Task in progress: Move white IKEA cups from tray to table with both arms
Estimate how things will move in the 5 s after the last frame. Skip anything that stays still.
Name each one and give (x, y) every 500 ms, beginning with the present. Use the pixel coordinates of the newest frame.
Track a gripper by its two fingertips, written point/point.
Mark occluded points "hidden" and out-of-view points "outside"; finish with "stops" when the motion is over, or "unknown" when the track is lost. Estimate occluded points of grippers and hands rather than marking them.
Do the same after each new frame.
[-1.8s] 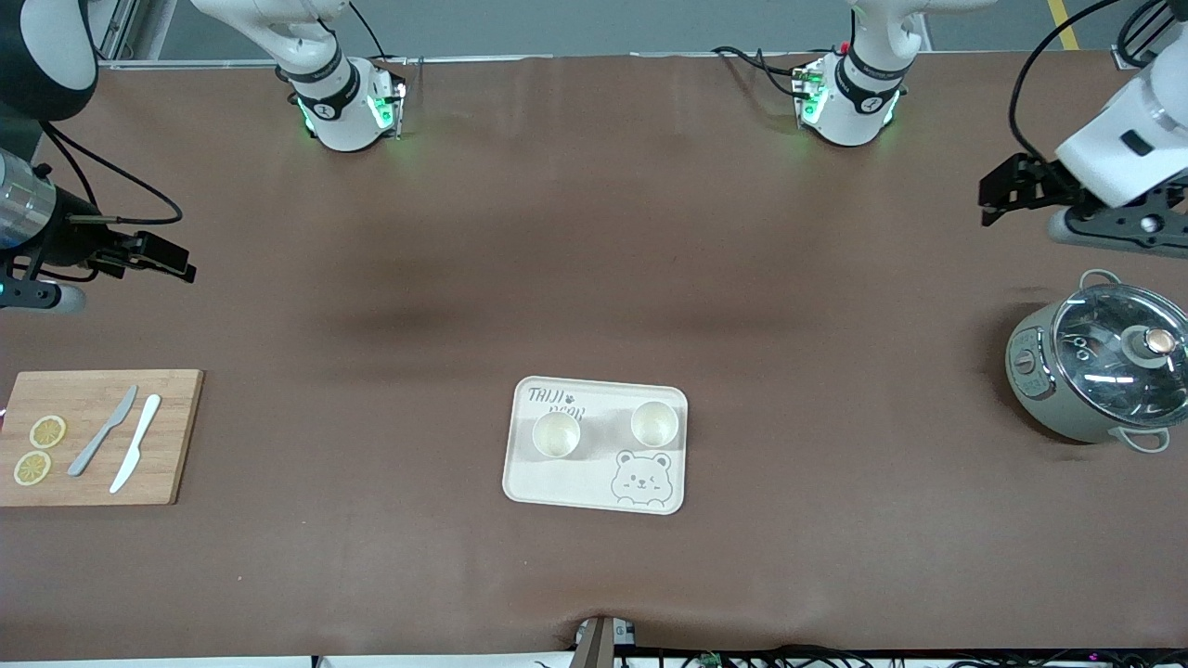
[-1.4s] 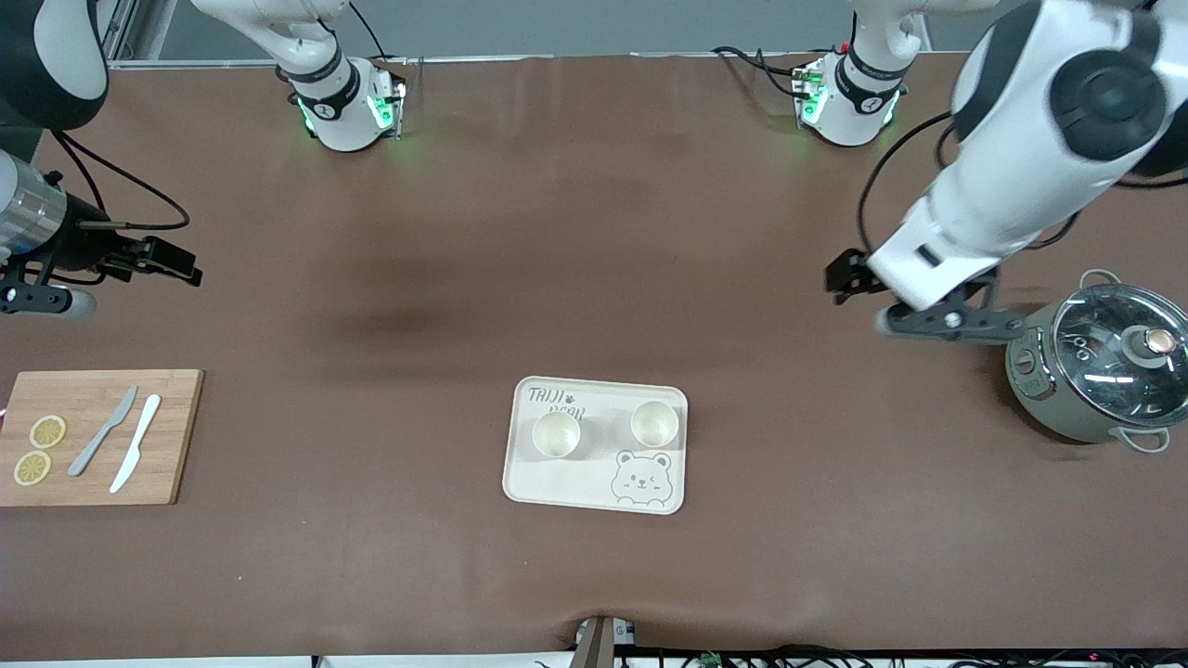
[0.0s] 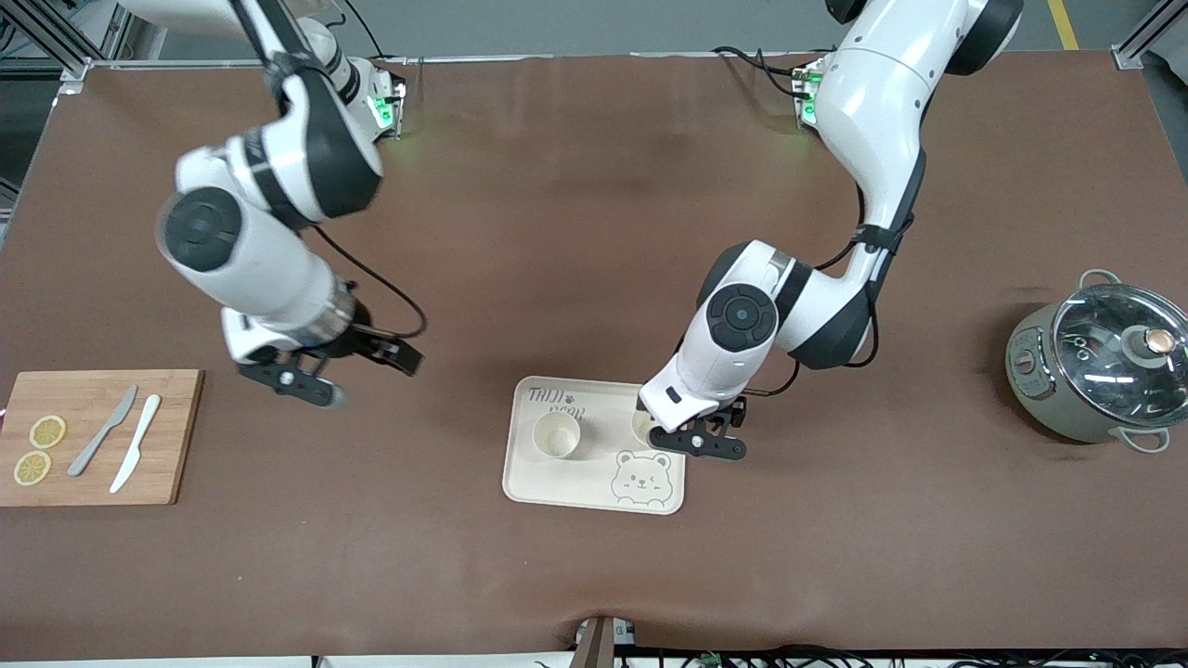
white cup: (557, 434) (557, 434) (557, 434) (557, 434) (557, 434) (557, 434) (557, 433) (557, 431) (557, 429) (540, 426) (468, 417)
white cup: (653, 423) (653, 423) (653, 423) (653, 423) (653, 423) (653, 423) (681, 415) (722, 404) (764, 392) (839, 359) (870, 339)
robot's left gripper: (654, 415)/(710, 424) (646, 426)/(699, 435) (646, 432)/(699, 441) (647, 435)/(698, 444) (649, 435)/(700, 444) (658, 437)/(685, 440) (670, 438)/(672, 438) (687, 433)/(689, 433) (778, 401)/(781, 402) (863, 370)/(866, 371) (888, 348)/(890, 348)
robot's right gripper: (357, 349)/(411, 369) (436, 382)/(485, 403) (475, 395)/(521, 417) (502, 402)/(546, 423) (520, 404)/(562, 425) (521, 406)/(563, 427) (523, 409)/(562, 429) (540, 421)/(548, 425) (543, 423)/(545, 424) (540, 421)/(541, 421) (440, 411)/(442, 412)

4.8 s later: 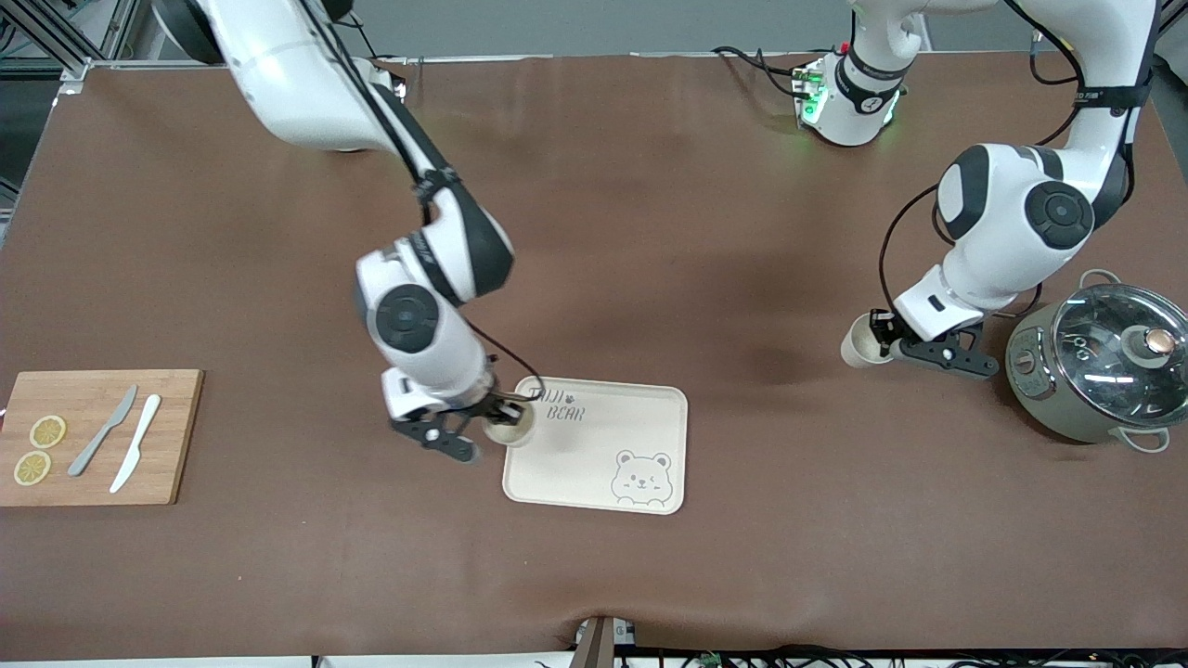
white cup: (510, 421) (409, 411) (354, 411) (312, 412) (309, 414) (312, 418) stops
robot's left gripper: (883, 353)/(885, 354) (892, 346)/(894, 347) (890, 361)/(892, 362) (890, 364)/(892, 364) (877, 360)/(914, 372) (884, 345)/(935, 362) (912, 336)/(972, 351) (874, 367)/(942, 373) (915, 322)/(990, 325) (964, 228)/(1048, 230) (963, 206)/(1047, 212)
robot's right gripper: (497, 417)/(499, 418) (389, 407)/(392, 408) (333, 412)/(336, 412) (291, 418)/(293, 418) (290, 421)/(292, 421) (297, 425)/(299, 424) (300, 428)/(302, 427) (297, 428)/(307, 427) (277, 427)/(321, 424) (267, 427)/(317, 423) (208, 407)/(267, 402)

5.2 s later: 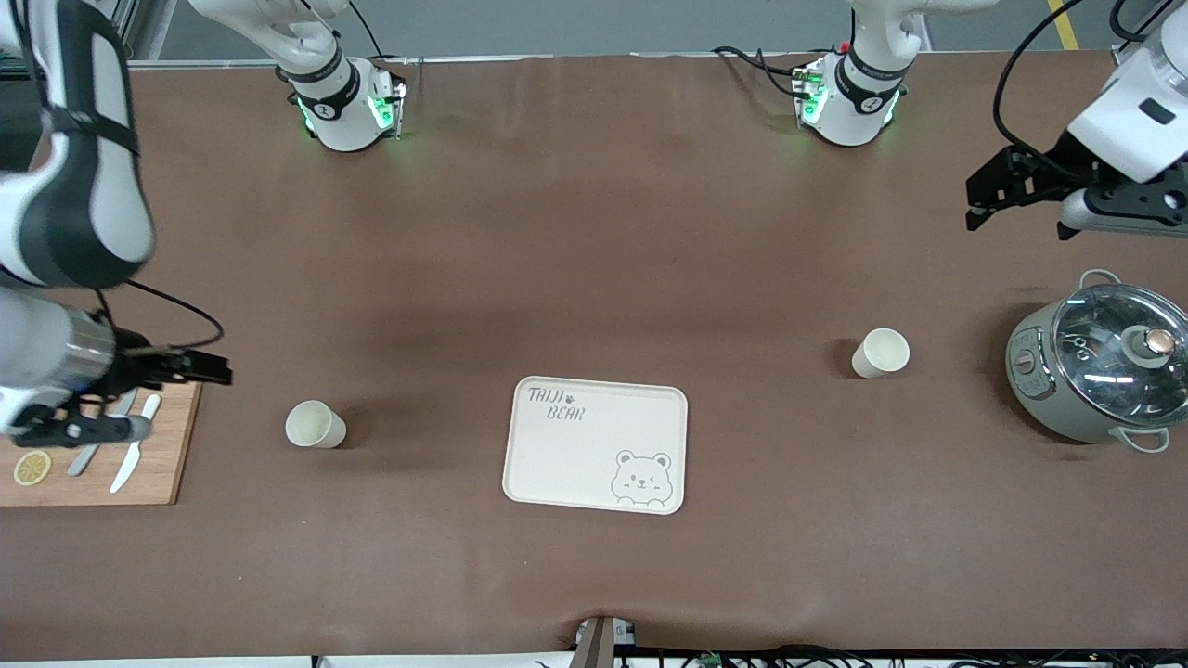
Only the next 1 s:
robot's left gripper: (970, 224)/(1054, 233) (971, 245)/(1053, 255) (959, 248)/(1040, 255)
robot's right gripper: (164, 382)/(227, 377) (67, 306)/(140, 302) (21, 266)/(96, 266)

